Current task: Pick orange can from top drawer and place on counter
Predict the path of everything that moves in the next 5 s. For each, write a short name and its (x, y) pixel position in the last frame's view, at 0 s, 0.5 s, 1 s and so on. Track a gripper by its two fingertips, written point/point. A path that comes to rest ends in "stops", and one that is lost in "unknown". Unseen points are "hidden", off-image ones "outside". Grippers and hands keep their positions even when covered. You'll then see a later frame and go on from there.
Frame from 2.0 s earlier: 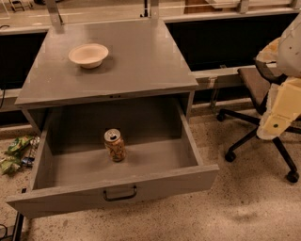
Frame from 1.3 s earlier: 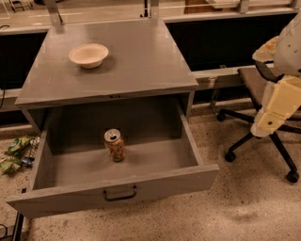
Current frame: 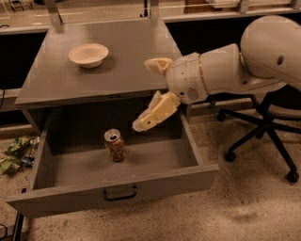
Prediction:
orange can: (115, 145) (115, 145) (115, 145) (115, 145) (115, 145) (115, 145) (115, 145) (115, 145) (115, 145) (115, 142) (115, 131)
robot gripper: (135, 127)/(146, 64) (130, 129)/(144, 65) (127, 142)/(139, 82) (124, 161)/(131, 110) (122, 165)/(127, 119) (120, 161)/(127, 119) (120, 159)/(127, 117) (114, 161)/(120, 120) (110, 157)/(114, 127) (107, 148)/(111, 129) (107, 135)/(112, 116)

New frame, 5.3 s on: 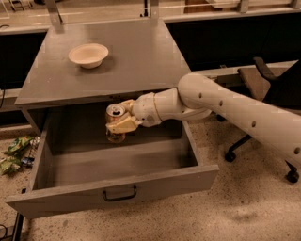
orange can: (116, 123) (114, 109) (113, 105) (119, 86) (127, 72) (141, 53) (145, 49) (144, 45) (143, 41) (133, 44) (127, 43)
robot gripper: (107, 126)/(113, 107) (106, 111)/(114, 91) (103, 108)/(112, 87) (108, 87)/(119, 66) (116, 74)/(127, 52) (129, 53)/(141, 33) (135, 49)/(145, 31) (134, 45)/(143, 28) (133, 41)/(142, 25) (123, 42)/(133, 28) (116, 41)/(127, 28)

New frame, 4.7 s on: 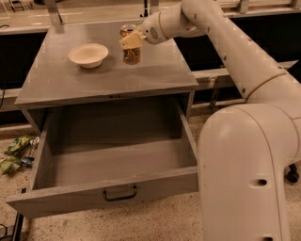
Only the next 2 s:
orange can: (130, 44) (127, 44) (127, 48) stops
robot gripper: (120, 42)/(130, 29) (116, 43)/(127, 30) (116, 46)/(126, 34) (115, 48)/(125, 36) (114, 51)/(125, 34)

